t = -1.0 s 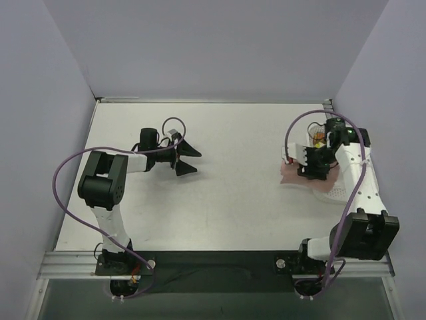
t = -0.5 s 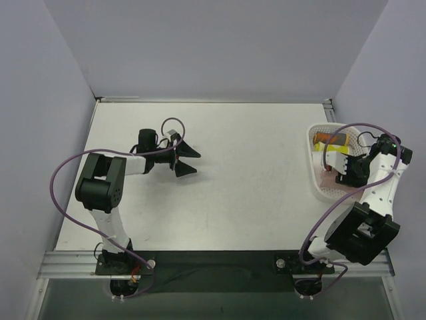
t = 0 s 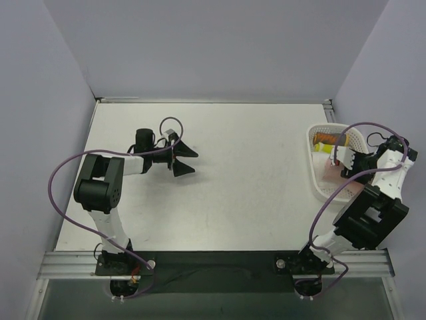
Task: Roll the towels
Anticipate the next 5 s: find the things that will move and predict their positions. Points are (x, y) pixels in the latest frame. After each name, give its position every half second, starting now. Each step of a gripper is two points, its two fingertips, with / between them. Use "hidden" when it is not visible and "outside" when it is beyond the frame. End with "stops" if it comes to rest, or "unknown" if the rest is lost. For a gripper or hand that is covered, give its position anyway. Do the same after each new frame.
robot's left gripper: (195, 170)/(198, 155) (193, 171)/(197, 156) (193, 172)/(196, 157) (191, 171)/(195, 158) (188, 167)/(193, 154) (188, 162)/(192, 151) (182, 153)/(187, 143) (174, 145)/(181, 135) (166, 147)/(172, 137) (164, 150)/(170, 139) (157, 146)/(167, 138)
robot's right gripper: (350, 177)/(352, 168) (341, 181)/(343, 172) (337, 188)/(339, 180) (339, 189)/(340, 181) (339, 190)/(342, 173) (333, 192)/(336, 170) (328, 177)/(334, 170) (328, 186)/(336, 186) (330, 177)/(334, 179) (327, 183)/(331, 184) (328, 168)/(344, 168)

